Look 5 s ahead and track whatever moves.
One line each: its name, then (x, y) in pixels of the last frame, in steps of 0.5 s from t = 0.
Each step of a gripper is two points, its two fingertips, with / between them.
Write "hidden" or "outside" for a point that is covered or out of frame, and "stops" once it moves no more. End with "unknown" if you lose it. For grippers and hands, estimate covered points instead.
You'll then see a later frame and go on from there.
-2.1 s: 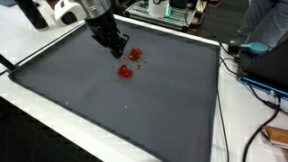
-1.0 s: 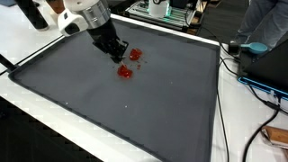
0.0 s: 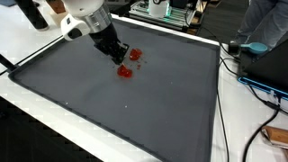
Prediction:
thin wooden stick: (123, 65) (122, 64) (119, 62) (116, 58) (112, 52) (110, 45) (111, 40) (112, 40) (119, 45) (128, 57) (132, 67)
gripper: (118, 61)/(120, 61) (117, 60)/(120, 61) (114, 57)/(117, 58) (110, 52)/(113, 52) (106, 45)/(109, 45) (102, 36)/(106, 36) (104, 30)/(108, 30) (104, 29)/(108, 30) (113, 34)/(117, 33) (118, 50)/(122, 49) (124, 62)/(127, 61)

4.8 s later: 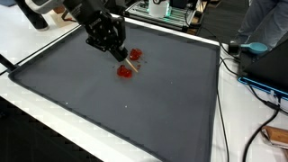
thin wooden stick: (131, 65) (133, 70) (133, 72) (133, 75) (131, 74) (130, 74) (122, 70) (113, 63) (107, 58) (102, 55) (101, 55)
gripper: (122, 58)/(125, 57) (125, 64)/(128, 63) (125, 67)/(128, 66) (125, 70)/(128, 70) (126, 71)/(128, 71) (123, 70)/(125, 69) (114, 65)/(116, 64) (105, 57)/(107, 57) (99, 51)/(101, 52) (94, 48)/(96, 49) (94, 48)/(96, 49)

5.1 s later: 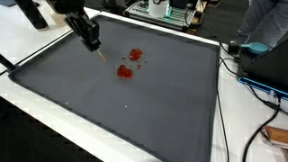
thin wooden stick: (101, 54) (96, 56) (95, 58) (100, 62) (104, 64) (106, 66) (108, 67) (110, 68) (113, 68) (113, 64) (116, 58)
gripper: (93, 48)/(96, 49) (87, 48)/(89, 50) (90, 52)/(93, 54) (97, 57)/(100, 59) (102, 60)/(105, 62) (104, 61)/(106, 63) (105, 62)/(107, 63) (108, 63)/(110, 65) (110, 64)/(113, 65) (107, 59)/(110, 60) (109, 51)/(113, 52)

